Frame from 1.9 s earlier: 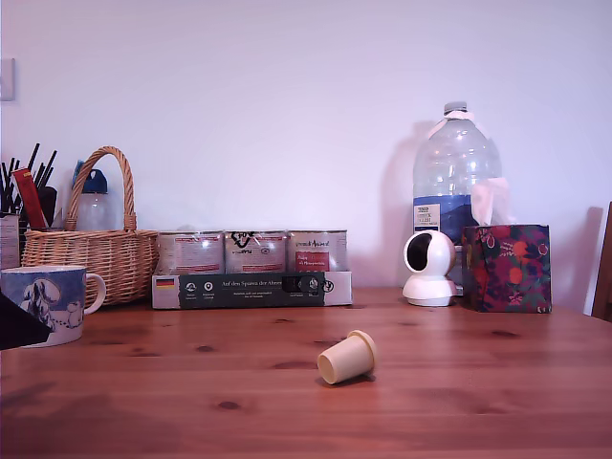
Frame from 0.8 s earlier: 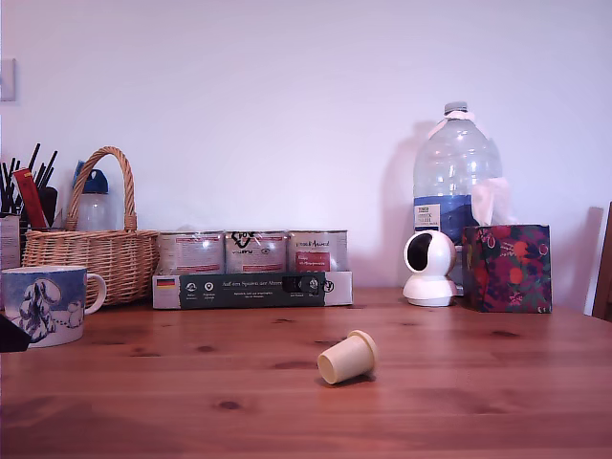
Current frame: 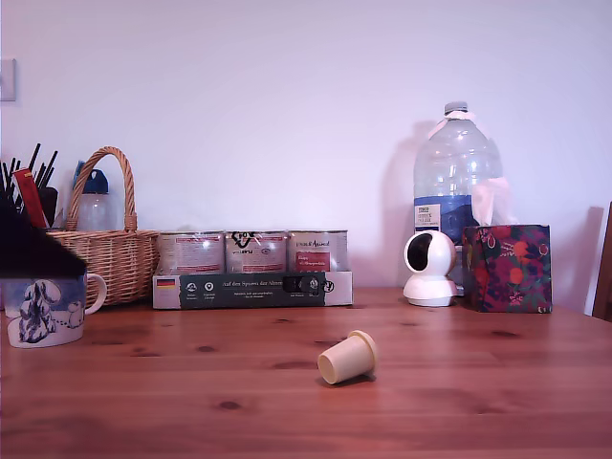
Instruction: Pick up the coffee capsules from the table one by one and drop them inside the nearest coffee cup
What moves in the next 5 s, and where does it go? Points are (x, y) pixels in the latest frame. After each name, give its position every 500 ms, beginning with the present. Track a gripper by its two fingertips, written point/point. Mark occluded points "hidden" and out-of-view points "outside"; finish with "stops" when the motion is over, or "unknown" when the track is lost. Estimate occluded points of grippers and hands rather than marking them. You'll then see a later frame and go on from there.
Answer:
black robot gripper: (85, 269)/(81, 266) (127, 267)/(123, 264) (183, 281)/(178, 277) (243, 280)/(234, 276) (253, 295)/(237, 286) (263, 309)/(240, 296) (277, 324)/(249, 307) (309, 340)/(276, 321) (340, 351)/(305, 330) (371, 353)/(333, 332) (383, 378)/(344, 351)

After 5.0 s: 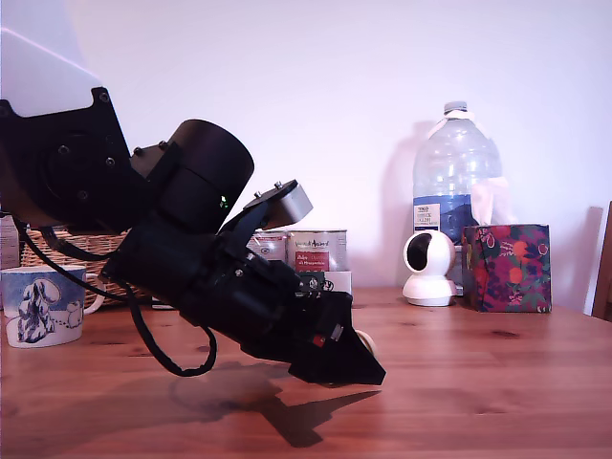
beige coffee capsule: (347, 358) (349, 358) (320, 334) (269, 293) (191, 245) (107, 214) (23, 184) (6, 178) (8, 226) (20, 196) (31, 206)
black robot gripper: (383, 378)/(344, 351) (377, 377)/(352, 358) (341, 351)/(324, 337) (287, 308)/(271, 297) (207, 259)/(191, 253) (122, 227)/(106, 224) (37, 195)/(21, 194) (19, 188)/(3, 188) (19, 237)/(1, 236) (35, 206)/(14, 207) (45, 215)/(23, 216)

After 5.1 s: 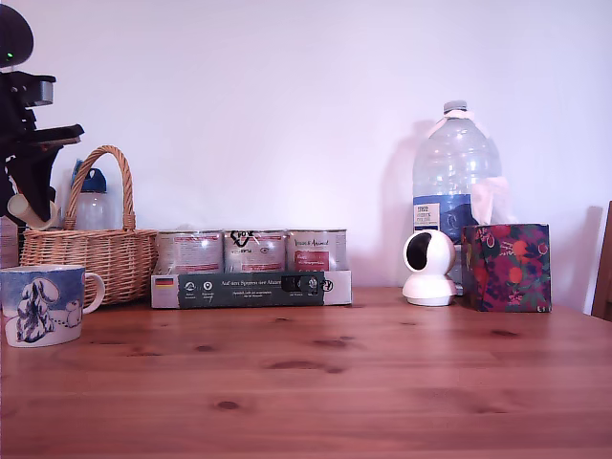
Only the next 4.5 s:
beige coffee capsule: (33, 211) (37, 240) (38, 251) (37, 251) hidden hidden hidden hidden hidden hidden
black robot gripper: (47, 220)/(24, 221) (50, 251)/(25, 252) (51, 263)/(26, 265) (56, 262)/(24, 265) (68, 260)/(18, 266) (71, 240)/(18, 246) (72, 134)/(48, 137) (59, 45)/(54, 46) (42, 62)/(37, 63) outside

